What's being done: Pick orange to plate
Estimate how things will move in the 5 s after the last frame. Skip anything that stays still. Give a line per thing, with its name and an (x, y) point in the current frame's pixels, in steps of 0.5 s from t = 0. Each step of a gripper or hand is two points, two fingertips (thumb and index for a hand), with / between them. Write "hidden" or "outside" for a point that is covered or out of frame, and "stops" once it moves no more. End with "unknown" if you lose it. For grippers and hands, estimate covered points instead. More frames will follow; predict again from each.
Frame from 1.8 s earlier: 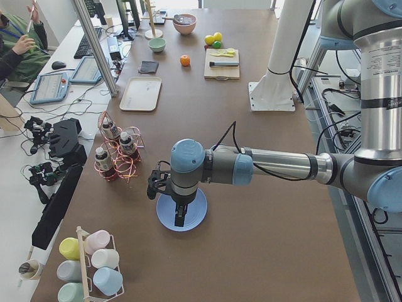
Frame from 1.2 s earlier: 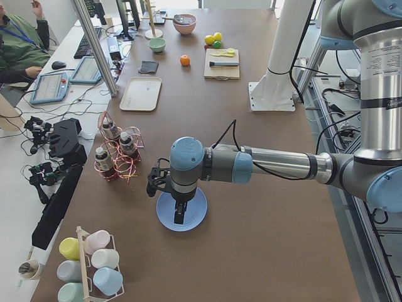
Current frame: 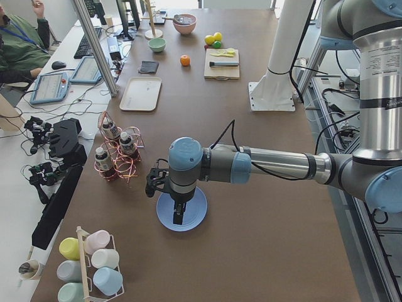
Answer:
human hand on the left: (40, 69)/(42, 70) (40, 69)/(42, 70) (40, 69)/(42, 70) (39, 66)/(42, 67) (36, 55)/(40, 57) (34, 51)/(38, 53) (33, 57)/(37, 59) (32, 56)/(36, 58) (31, 52)/(35, 55) stops
human hand on the right: (33, 7)/(35, 1) (34, 7)/(35, 1) (34, 7)/(35, 1) (34, 12)/(34, 8) (33, 32)/(34, 32) (33, 46)/(35, 50) (33, 51)/(38, 56) (31, 58)/(36, 63) (28, 64)/(32, 70) stops
robot's left gripper: (179, 220)/(183, 196) (179, 220)/(183, 197) (179, 221)/(183, 198) (179, 223)/(183, 199) (180, 223)/(184, 199) (180, 222)/(184, 198) (178, 220)/(182, 197) (176, 218)/(180, 195) (169, 213)/(174, 190) (160, 217)/(167, 194) (157, 242)/(165, 219)
robot's right gripper: (200, 4)/outside (200, 5)/outside (199, 5)/outside (199, 5)/outside (199, 4)/outside (198, 4)/outside (198, 5)/outside (198, 5)/outside (198, 5)/outside (197, 5)/outside (193, 7)/(194, 2)

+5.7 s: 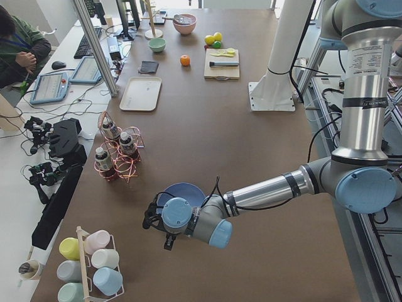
blue plate: (182, 207) (182, 207) (182, 207) (188, 205) (194, 203) (199, 197) (197, 166) (194, 135) (196, 118) (199, 103) (202, 87)
robot's left gripper: (170, 241)/(177, 219) (178, 237)/(185, 216) (183, 239)/(189, 220) (186, 238)/(192, 220) (189, 232)/(192, 225) (190, 224)/(191, 222) (186, 200)/(186, 199) (188, 158)/(188, 157) (197, 125)/(197, 124) (201, 106)/(201, 105) (205, 99)/(205, 98)
robot's right gripper: (192, 8)/(192, 3) (191, 9)/(192, 4) (191, 9)/(192, 4) (191, 9)/(192, 4) (191, 9)/(191, 4) (191, 9)/(192, 4) (191, 9)/(192, 4) (191, 15)/(192, 10) (191, 30)/(192, 25) (189, 39)/(190, 34) (187, 47)/(187, 41)

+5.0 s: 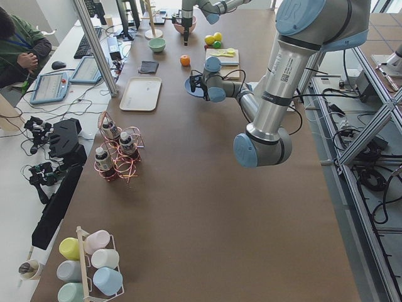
robot's left gripper: (205, 99)/(205, 99) (206, 102)/(206, 101) (206, 103)/(206, 102) (207, 108)/(206, 100) (207, 109)/(206, 97) (207, 109)/(206, 96) (199, 108)/(197, 95) (185, 111)/(188, 99) (176, 116)/(180, 102) (177, 127)/(181, 114) (177, 134)/(182, 121)
robot's right gripper: (186, 48)/(187, 42) (188, 55)/(188, 49) (189, 58)/(190, 52) (186, 60)/(187, 54) (183, 64)/(184, 57) (184, 66)/(185, 59) (184, 65)/(185, 60) (187, 67)/(189, 63) (193, 79)/(195, 74) (199, 87)/(200, 81) (201, 92)/(202, 86)

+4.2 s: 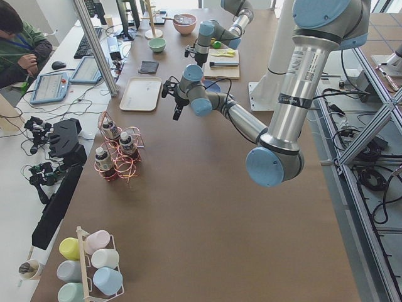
robot's left gripper: (175, 120)/(179, 106) (178, 132)/(182, 119) (175, 135)/(180, 122) (173, 137)/(178, 124) (175, 139)/(180, 126) (173, 157)/(180, 142) (164, 188)/(175, 171) (166, 208)/(176, 187) (174, 225)/(182, 202) (174, 227)/(182, 205) (174, 228)/(182, 206)
robot's right gripper: (196, 83)/(198, 78) (200, 90)/(201, 83) (202, 93)/(203, 87) (201, 96)/(203, 89) (193, 83)/(197, 76) (195, 50)/(197, 43) (196, 25)/(196, 18) (199, 3)/outside outside stops

